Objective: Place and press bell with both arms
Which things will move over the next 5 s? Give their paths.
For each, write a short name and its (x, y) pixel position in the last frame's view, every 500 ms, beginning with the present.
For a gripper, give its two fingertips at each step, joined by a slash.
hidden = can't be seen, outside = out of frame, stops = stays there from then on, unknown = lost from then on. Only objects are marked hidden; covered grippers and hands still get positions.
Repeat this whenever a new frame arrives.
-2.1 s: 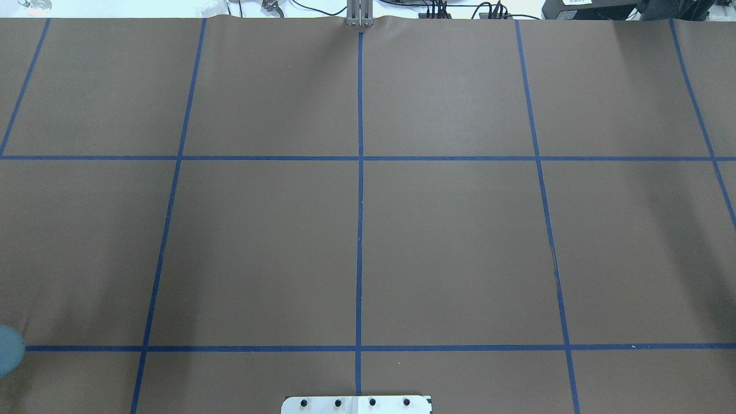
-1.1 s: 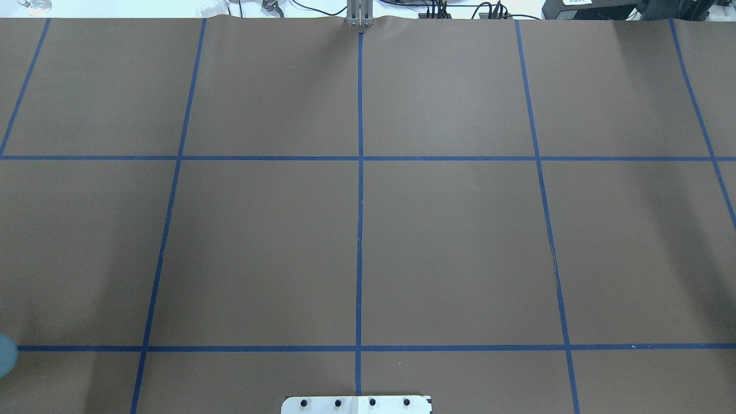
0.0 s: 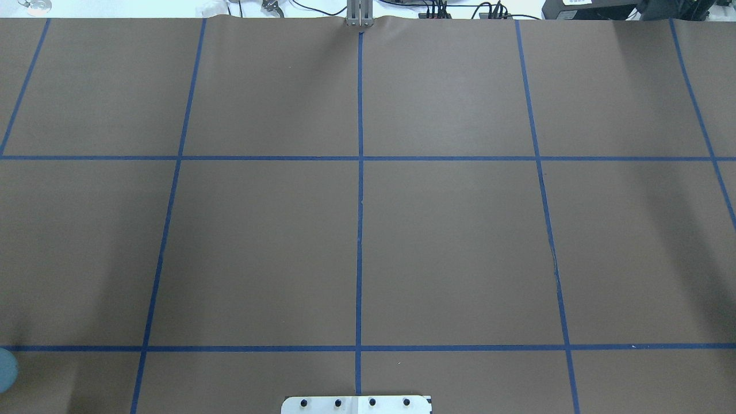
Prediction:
light blue bell: hidden hidden hidden hidden hidden hidden hidden hidden hidden (163, 107) (244, 120)
robot's left gripper: outside outside outside outside outside outside outside outside outside/(33, 102) (146, 102)/(179, 94) (226, 111)/(256, 111)

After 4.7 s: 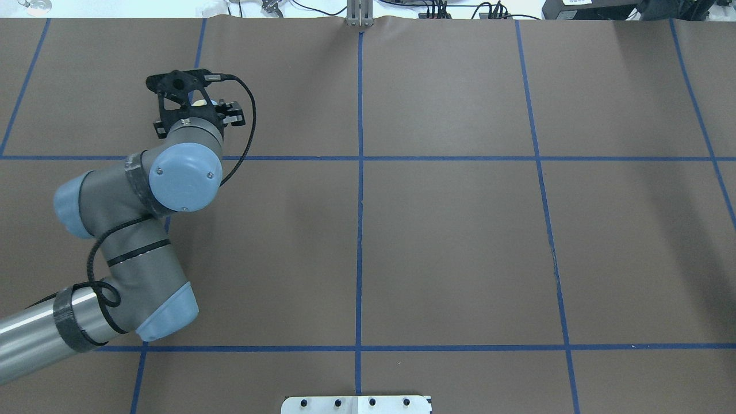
light blue bell: (202, 113) (264, 124) (338, 144) (380, 165) (389, 183) (386, 189) stops
robot's left gripper: (182, 107)/(215, 102) (251, 113)/(280, 115) (329, 128)/(357, 132) (373, 148)/(400, 155) (384, 159)/(410, 167) (382, 162)/(408, 170) (381, 162)/(411, 171) (389, 156)/(429, 167) (378, 124)/(419, 134) (322, 90)/(362, 98) (231, 74)/(271, 81)
robot's right gripper: outside outside outside outside outside outside outside outside outside (714, 109)/outside (577, 100)/(625, 105)

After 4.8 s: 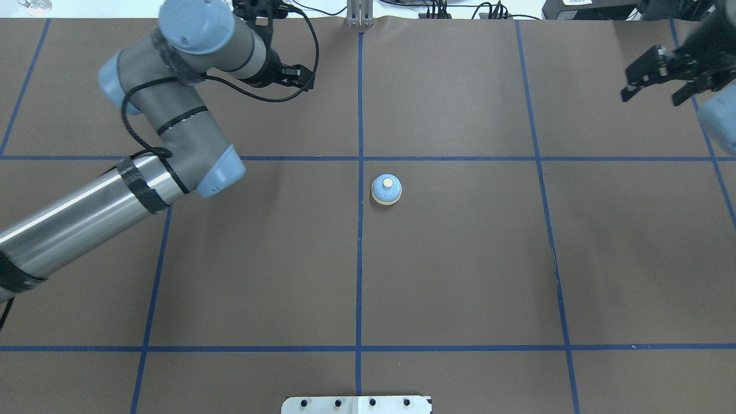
robot's left gripper: (268, 79)/(308, 86) (172, 66)/(212, 77) (65, 62)/(107, 81) (24, 58)/(67, 80) (19, 60)/(62, 82) (18, 61)/(61, 83) (18, 61)/(61, 84) (19, 61)/(62, 84) (19, 59)/(62, 82) (18, 58)/(62, 81) outside/(32, 79)
robot's right gripper: (628, 99)/(675, 104) (510, 110)/(558, 115) (439, 134)/(478, 141) (407, 154)/(409, 155) (391, 168)/(391, 168) (386, 164)/(386, 164) (385, 164)/(385, 164) (386, 170)/(386, 170) (389, 174)/(389, 174) (386, 150)/(386, 150) (408, 124)/(437, 129)

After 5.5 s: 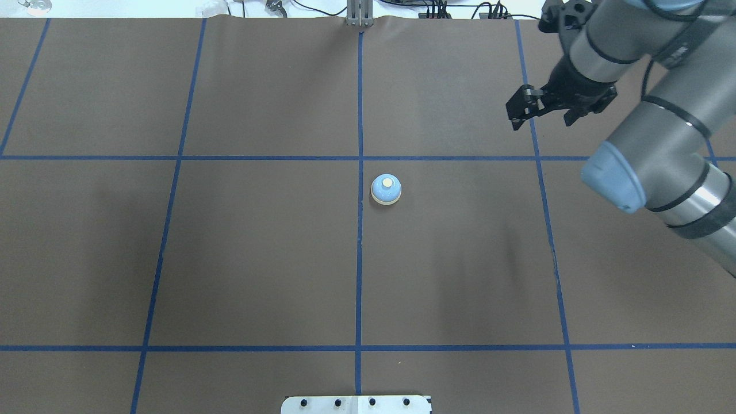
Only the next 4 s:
robot's right gripper: (516, 125)/(564, 122) (607, 139)/(656, 136) (700, 146)/outside outside outside outside stops

